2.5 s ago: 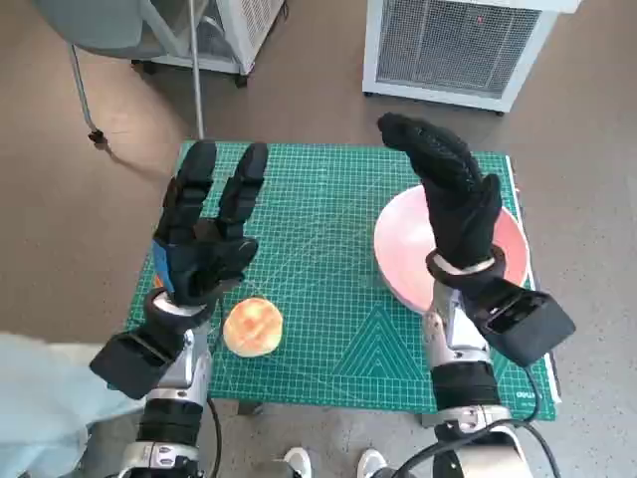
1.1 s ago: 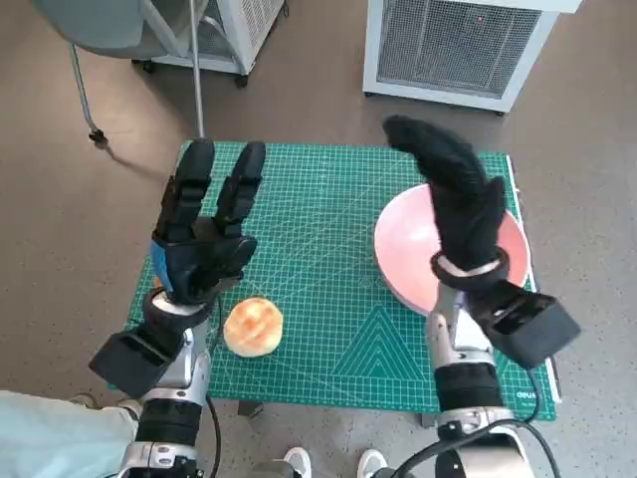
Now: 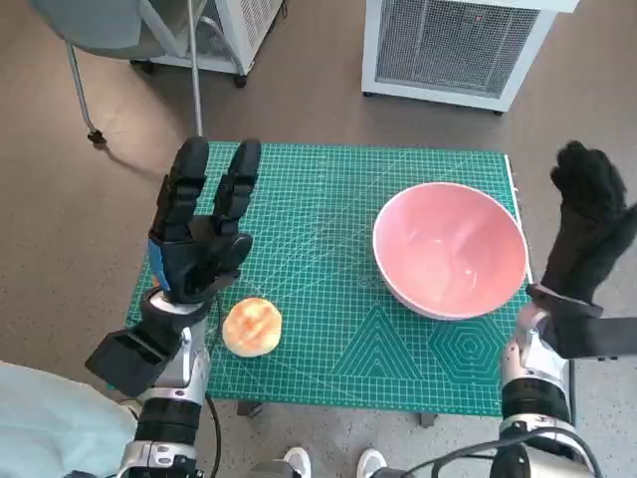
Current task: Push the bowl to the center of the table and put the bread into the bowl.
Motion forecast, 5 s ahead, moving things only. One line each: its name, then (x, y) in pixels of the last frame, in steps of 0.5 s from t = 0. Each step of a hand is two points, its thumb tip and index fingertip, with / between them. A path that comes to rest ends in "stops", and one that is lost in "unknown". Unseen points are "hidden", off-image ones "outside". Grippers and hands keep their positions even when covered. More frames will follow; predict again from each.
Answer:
pink bowl: (450, 251) (450, 251) (435, 253) (397, 260) (367, 260) (340, 256) stops
left robot hand: (252, 142)/(199, 140) (253, 143)/(200, 141) (252, 143)/(199, 140) (245, 141)/(191, 139) (238, 147)/(184, 146) (226, 149)/(172, 149) (202, 148)/(147, 149) (176, 224)/(150, 145) (179, 254)/(161, 161) (189, 268)/(172, 182) (200, 283)/(184, 203)
right robot hand: (635, 208)/(589, 150) (621, 213)/(573, 177) (590, 218)/(541, 190) (523, 209)/(476, 193) (484, 188)/(439, 178) (462, 167)/(415, 158) (496, 148)/(443, 127) (516, 176)/(428, 120) (519, 189)/(419, 125) (518, 197)/(413, 131) (518, 204)/(408, 137)

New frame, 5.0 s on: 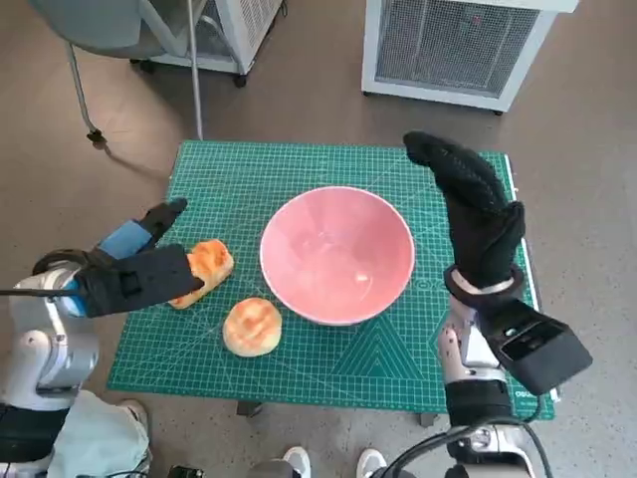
oblong ridged bread: (194, 273) (194, 273) (195, 272) (195, 264) (193, 255) (197, 254) (207, 215) (249, 187) (312, 213) (332, 231) (336, 243)
left robot hand: (200, 283)/(184, 203) (205, 284)/(189, 215) (213, 282)/(195, 220) (218, 272)/(203, 215) (220, 269)/(214, 220) (224, 266)/(222, 221) (233, 235)/(235, 179) (273, 218)/(284, 150) (328, 249)/(355, 184) (329, 267)/(356, 199) (295, 279)/(313, 192)
right robot hand: (518, 204)/(408, 137) (518, 208)/(409, 141) (517, 210)/(407, 143) (516, 211)/(406, 145) (519, 210)/(408, 144) (519, 206)/(408, 142) (521, 206)/(410, 141) (523, 206)/(410, 141) (524, 208)/(410, 142) (527, 211)/(413, 144) (527, 214)/(414, 146)

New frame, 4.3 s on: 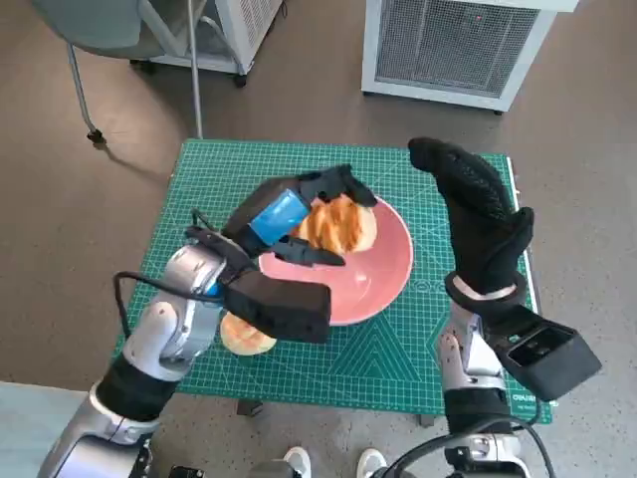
oblong ridged bread: (330, 226) (334, 238) (338, 250) (341, 261) stops
left robot hand: (342, 262)/(373, 202) (309, 274)/(330, 195) (275, 287)/(286, 187) (244, 304)/(247, 191) (229, 336)/(228, 232) (237, 347)/(235, 251) (245, 345)/(244, 260) (251, 342)/(254, 269) (256, 340)/(264, 279) (261, 336)/(273, 292) (252, 346)/(263, 313)

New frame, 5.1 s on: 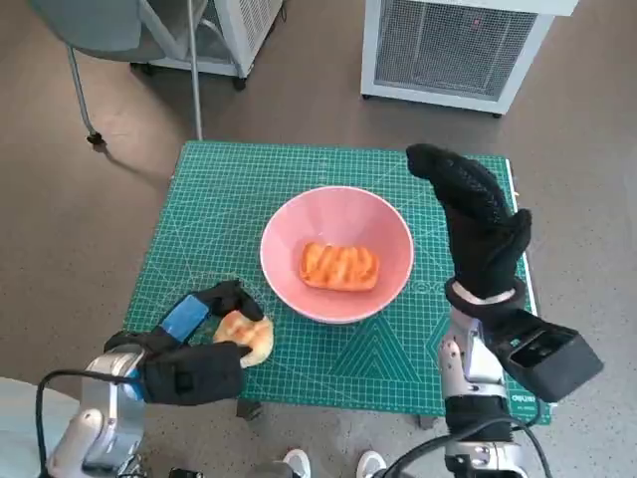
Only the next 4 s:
round bread bun: (244, 338) (232, 344) (214, 308) (218, 268) (278, 226) (320, 232) (325, 233) (328, 232) (328, 229)
left robot hand: (250, 350)/(260, 317) (235, 354)/(243, 318) (217, 324)/(220, 283) (221, 291)/(225, 244) (282, 252)/(298, 199) (322, 254)/(347, 210) (331, 258)/(355, 192) (321, 248)/(336, 151) (300, 229)/(301, 106)

